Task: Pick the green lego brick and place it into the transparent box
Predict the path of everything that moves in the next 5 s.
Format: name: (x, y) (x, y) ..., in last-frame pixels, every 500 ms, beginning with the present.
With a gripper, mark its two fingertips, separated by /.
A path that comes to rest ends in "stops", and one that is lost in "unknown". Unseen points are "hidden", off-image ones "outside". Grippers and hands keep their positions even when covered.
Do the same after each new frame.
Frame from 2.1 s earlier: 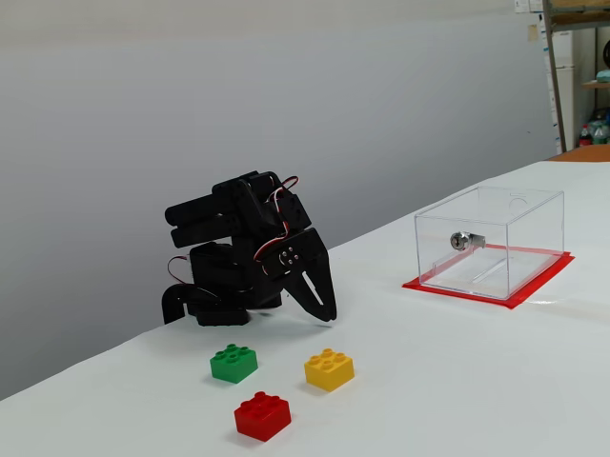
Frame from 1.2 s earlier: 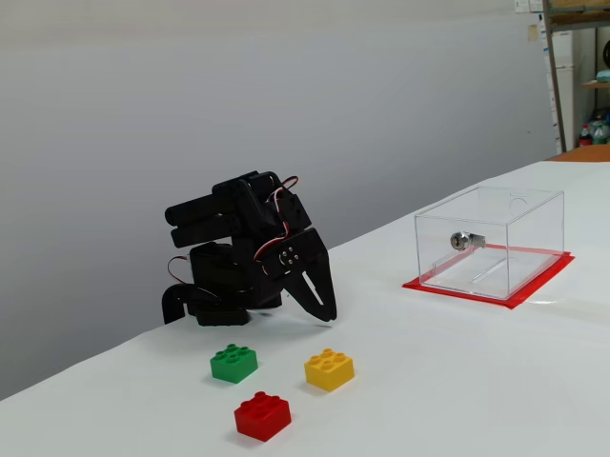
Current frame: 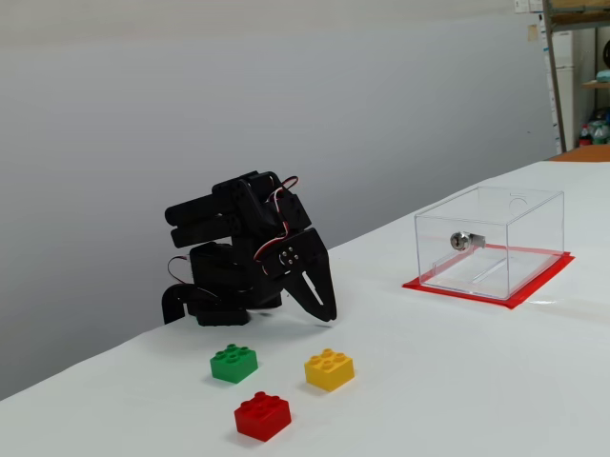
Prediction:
gripper: (327, 330)/(327, 330) (327, 330)/(327, 330) (322, 313)/(322, 313) (314, 277)/(314, 277) (267, 290)/(267, 290) (232, 319)/(231, 319) (222, 335)/(221, 335) (226, 349)/(213, 350) (239, 344)/(195, 350) (242, 358)/(198, 360) (239, 373)/(196, 373)

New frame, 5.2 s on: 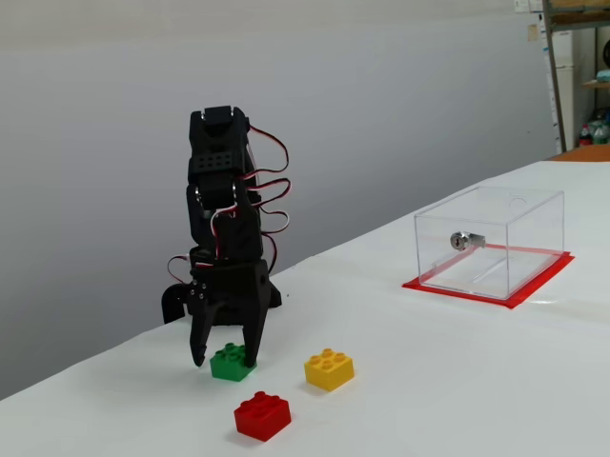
green lego brick: (233, 363) (232, 362) (226, 353) (222, 306) (247, 232) (303, 167) (358, 135) (406, 133) (449, 146) (477, 171) (497, 204)
gripper: (238, 377)/(196, 376) (240, 378)/(203, 377) (235, 376)/(211, 376) (224, 328)/(196, 334) (245, 256)/(215, 266) (320, 179)/(294, 191) (380, 141)/(367, 152) (422, 145)/(419, 153) (442, 155)/(447, 162) (465, 183)/(473, 189) (468, 203)/(476, 210)

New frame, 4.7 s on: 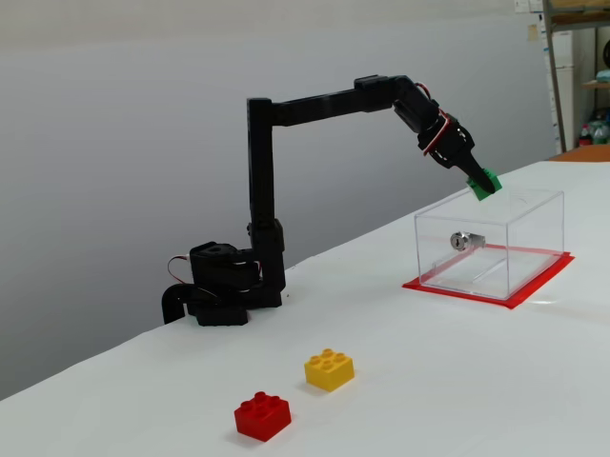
green lego brick: (484, 184) (506, 218) (527, 252) stops
gripper: (468, 197)/(476, 203) (468, 203)/(477, 211) (467, 204)/(481, 216) (461, 187)/(462, 188) (446, 144)/(446, 144) (398, 184)/(398, 184) (350, 227)/(350, 227) (341, 256)/(341, 256) (353, 295)/(353, 295) (348, 323)/(348, 323) (326, 331)/(326, 331)

